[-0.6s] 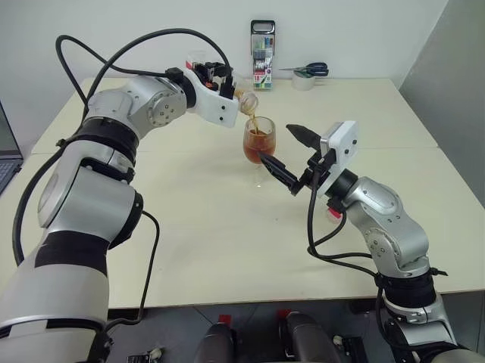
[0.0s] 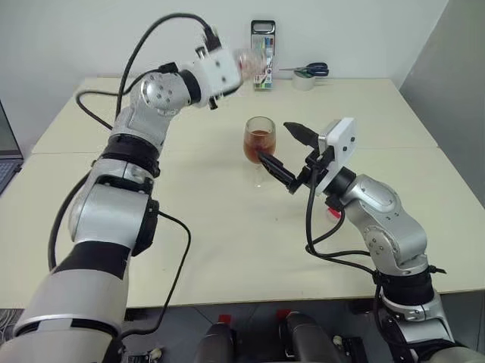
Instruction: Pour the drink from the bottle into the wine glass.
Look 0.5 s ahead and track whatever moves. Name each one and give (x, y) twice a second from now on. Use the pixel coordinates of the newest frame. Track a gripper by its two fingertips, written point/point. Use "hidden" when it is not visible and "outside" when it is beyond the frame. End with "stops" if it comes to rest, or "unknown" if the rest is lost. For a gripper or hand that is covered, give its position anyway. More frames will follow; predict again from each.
clear plastic drink bottle: (230, 73) (149, 120)
left gripper: (218, 61)/(236, 85) (134, 123)/(161, 120)
right gripper: (256, 150)/(283, 123) (264, 216)/(281, 179)

